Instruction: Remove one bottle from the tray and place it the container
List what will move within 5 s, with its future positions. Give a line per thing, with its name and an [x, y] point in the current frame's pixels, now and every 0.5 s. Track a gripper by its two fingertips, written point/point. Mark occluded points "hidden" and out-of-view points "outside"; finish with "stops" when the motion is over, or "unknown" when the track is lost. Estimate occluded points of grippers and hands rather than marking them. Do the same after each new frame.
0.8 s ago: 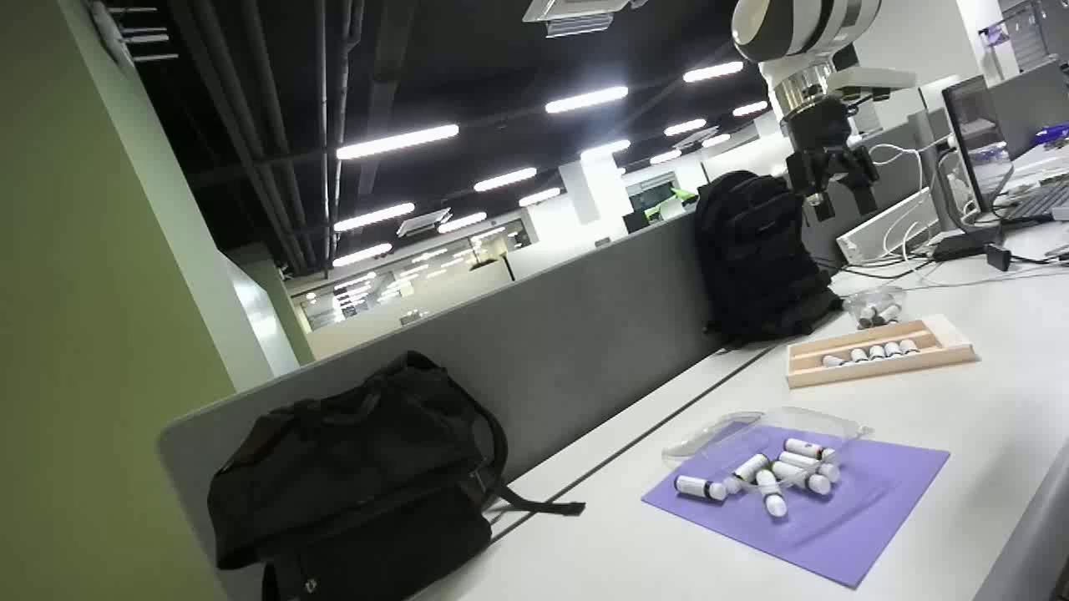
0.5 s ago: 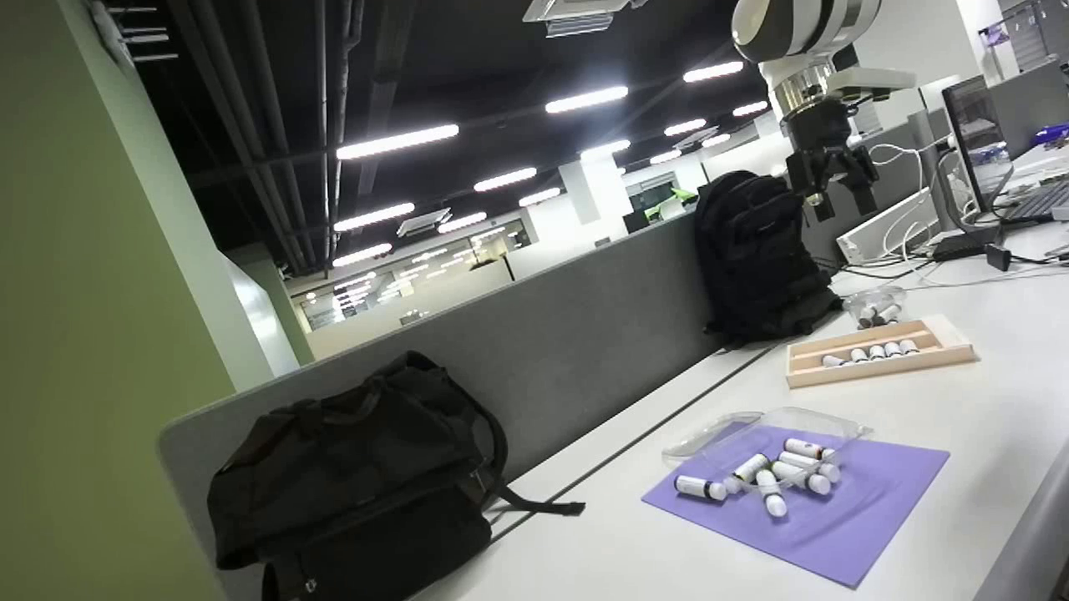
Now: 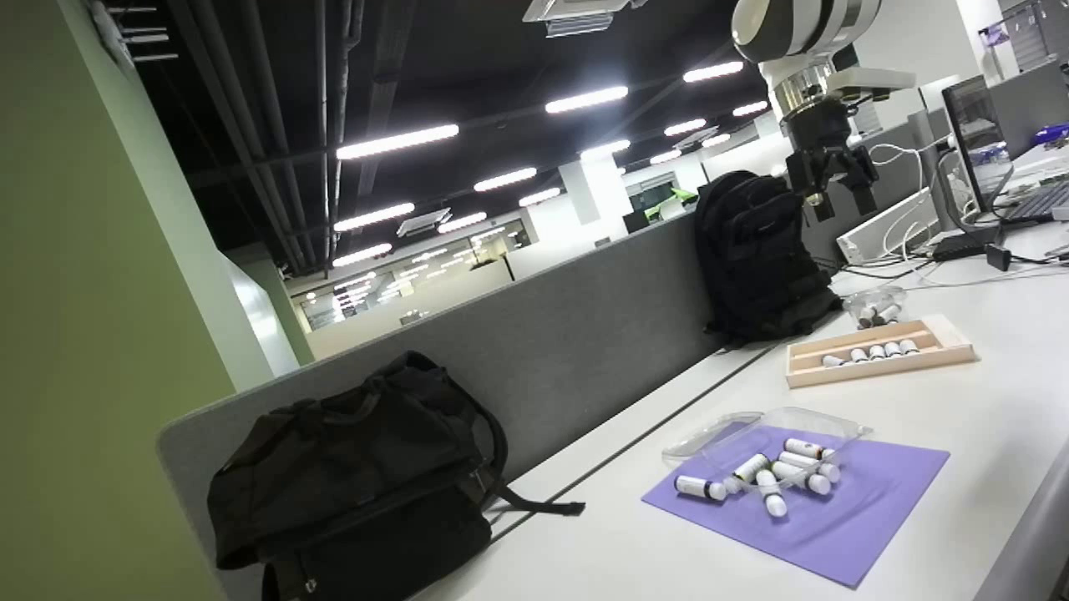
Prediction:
gripper: [866, 213]/[829, 219] [866, 213]/[829, 219] [850, 222]/[814, 230] [826, 253]/[794, 269] [831, 239]/[793, 253] [830, 240]/[790, 254] [837, 264]/[791, 273] [834, 288]/[787, 294] [832, 287]/[786, 293] [832, 290]/[786, 296] [833, 346]/[787, 357]

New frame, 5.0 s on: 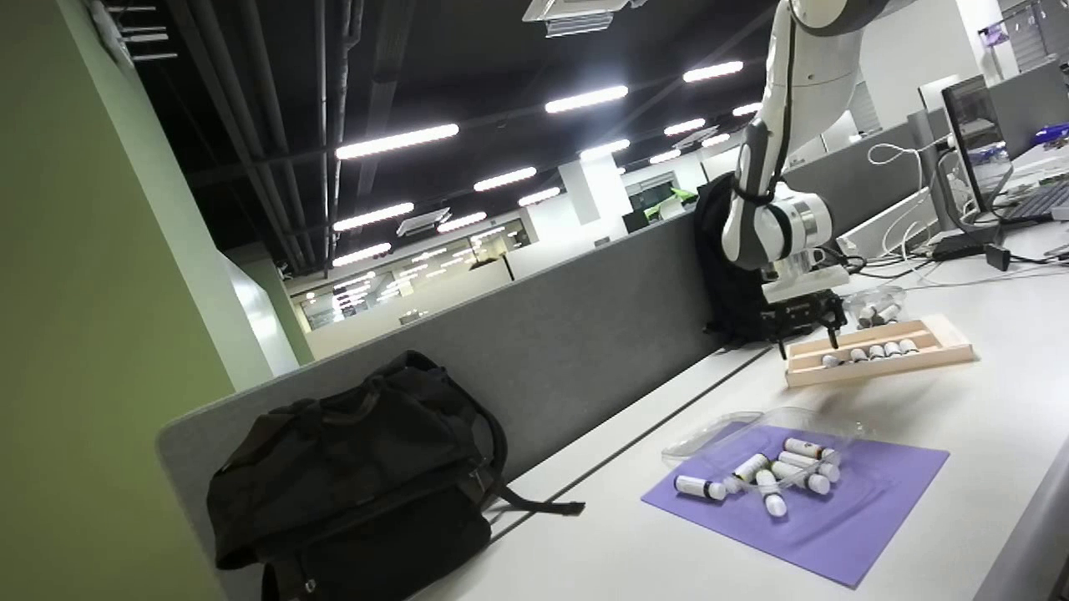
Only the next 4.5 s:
small bottle with white label and cap: [832, 361] [832, 361] [832, 361] [832, 361] [832, 361] [828, 361] [812, 350] [784, 319] [776, 352] [781, 420]
gripper: [833, 346]/[787, 357] [834, 354]/[790, 366] [841, 342]/[797, 356] [859, 339]/[814, 354] [852, 349]/[807, 363] [843, 366]/[818, 373] [822, 358]/[810, 362] [786, 315]/[773, 318] [769, 340]/[757, 345] [783, 426]/[771, 432]

